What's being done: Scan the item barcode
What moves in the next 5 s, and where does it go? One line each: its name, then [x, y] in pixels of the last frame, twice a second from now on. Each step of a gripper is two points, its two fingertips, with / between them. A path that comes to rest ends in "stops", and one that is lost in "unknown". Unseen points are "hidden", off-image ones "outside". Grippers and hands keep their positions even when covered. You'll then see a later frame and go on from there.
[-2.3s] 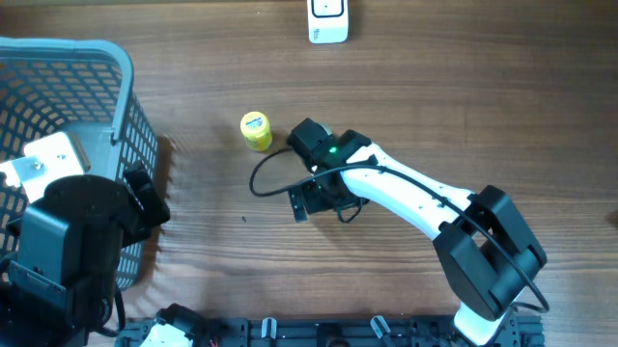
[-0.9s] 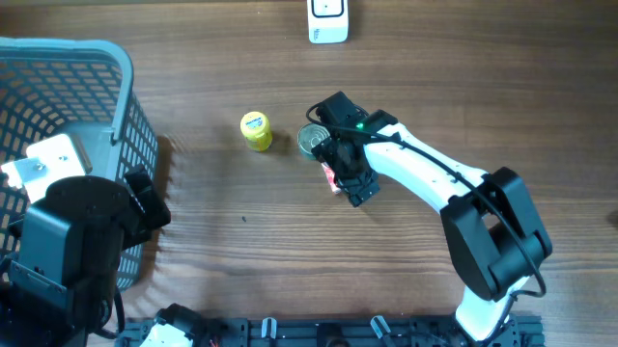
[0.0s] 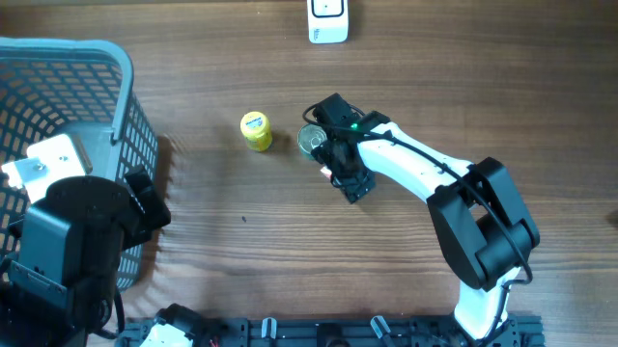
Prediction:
small red and white packet: [336, 174] [328, 181] [304, 195] [298, 187] [288, 162] [288, 88] [320, 46] [333, 17] [327, 14] [326, 15] hidden
robot's left gripper: [65, 199]/[141, 172] [65, 199]/[141, 172] [67, 199]/[143, 172] [70, 199]/[146, 173] [71, 199]/[146, 173] [72, 198]/[147, 172] [72, 198]/[147, 172] [74, 198]/[149, 172] [75, 197]/[150, 172] [82, 193]/[156, 169] [80, 200]/[154, 176]
robot's right gripper: [325, 163]/[349, 192] [325, 173]/[342, 186] [289, 204]/[306, 217] [289, 183]/[302, 202] [279, 159]/[290, 174] [285, 89]/[294, 90] [326, 25]/[346, 19] [324, 29]/[343, 22] [316, 6]/outside [314, 10]/[331, 4] outside

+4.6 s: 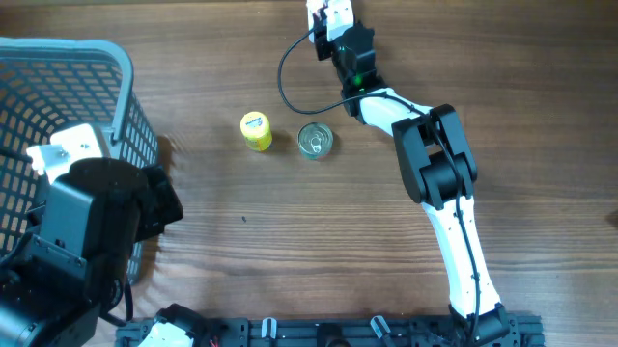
small red and white packet: [325, 15] hidden hidden hidden hidden [611, 178] stops
robot's left gripper: [81, 195]/[156, 171] [79, 201]/[154, 177] [79, 201]/[154, 178] [76, 198]/[151, 174] [75, 198]/[151, 174] [43, 219]/[119, 188] [39, 230]/[114, 197] [39, 232]/[114, 199] [39, 232]/[114, 199] [39, 232]/[114, 199] [39, 238]/[114, 205]
robot's right gripper: [314, 15]/[331, 8] outside [496, 61]/[523, 57] outside outside [521, 101]/[557, 129] [348, 141]/[382, 128] [339, 136]/[360, 106] [314, 156]/[325, 120] [309, 148]/[320, 120] [312, 141]/[336, 125]

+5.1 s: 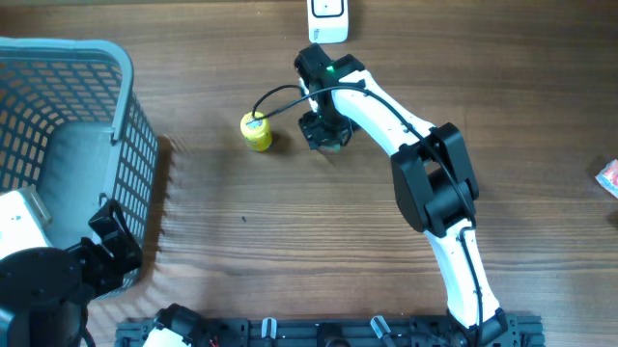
green tin can: [328, 136] [331, 144] [337, 145] [338, 145] [337, 145] [337, 145] [336, 144] [336, 143] [341, 145] [341, 151] [342, 171]
robot's left gripper: [39, 238]/[114, 206] [39, 238]/[114, 206] [40, 238]/[115, 206] [45, 238]/[119, 207] [45, 238]/[119, 207] [45, 238]/[119, 206] [45, 238]/[119, 206] [46, 238]/[120, 207] [49, 237]/[123, 207] [50, 237]/[124, 207] [55, 237]/[128, 208]
robot's right gripper: [315, 143]/[343, 132] [300, 143]/[341, 152] [322, 153]/[355, 128] [336, 154]/[346, 134] [329, 153]/[349, 136] [322, 147]/[351, 148] [315, 130]/[352, 148] [314, 141]/[356, 140] [325, 151]/[355, 146] [325, 156]/[356, 150] [324, 177]/[355, 175]

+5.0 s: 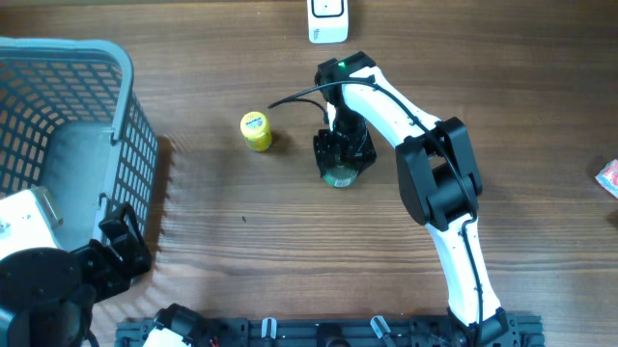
green tin can: [341, 170] [339, 166] [325, 136] [312, 105] hidden hidden hidden hidden hidden hidden hidden
robot's right gripper: [323, 174]/[354, 172] [328, 190]/[361, 189] [303, 153]/[333, 153] [290, 106]/[318, 101] [293, 81]/[321, 71] [291, 40]/[320, 30] [302, 3]/outside outside outside stops

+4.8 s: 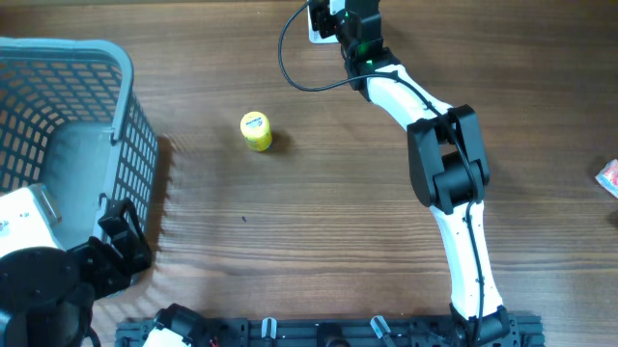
green tin can: hidden hidden hidden hidden hidden hidden [487, 104] [551, 130] [614, 156] stops
robot's right gripper: outside [311, 11]/outside [316, 37]/[342, 24] [324, 58]/[350, 45] [343, 67]/[370, 54] [384, 82]/[414, 68] [498, 100]/[534, 101] outside [608, 146]/outside [602, 142]/outside outside

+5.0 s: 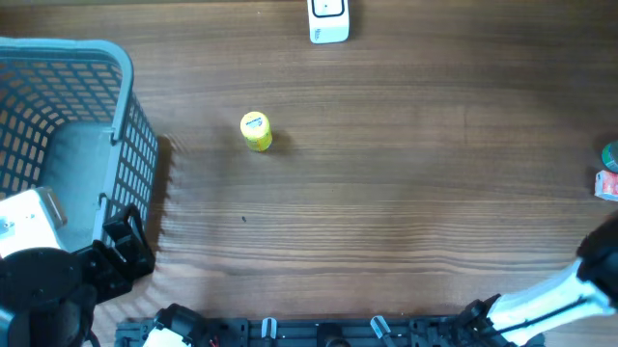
small yellow bottle: [256, 131] [256, 131] [256, 131] [256, 131] hidden hidden hidden [263, 124] [279, 128] [301, 138] [304, 141]
robot's left gripper: [60, 237]/[133, 210] [47, 238]/[121, 207] stops
robot's right gripper: outside [462, 47]/[500, 56] [276, 147]/[302, 116] [246, 144]/[267, 106] [228, 150]/[248, 113] [253, 137]/[271, 111] [252, 137]/[271, 105] [250, 133]/[263, 111] [267, 124]/[285, 108] [292, 133]/[317, 132] [284, 142]/[326, 136]

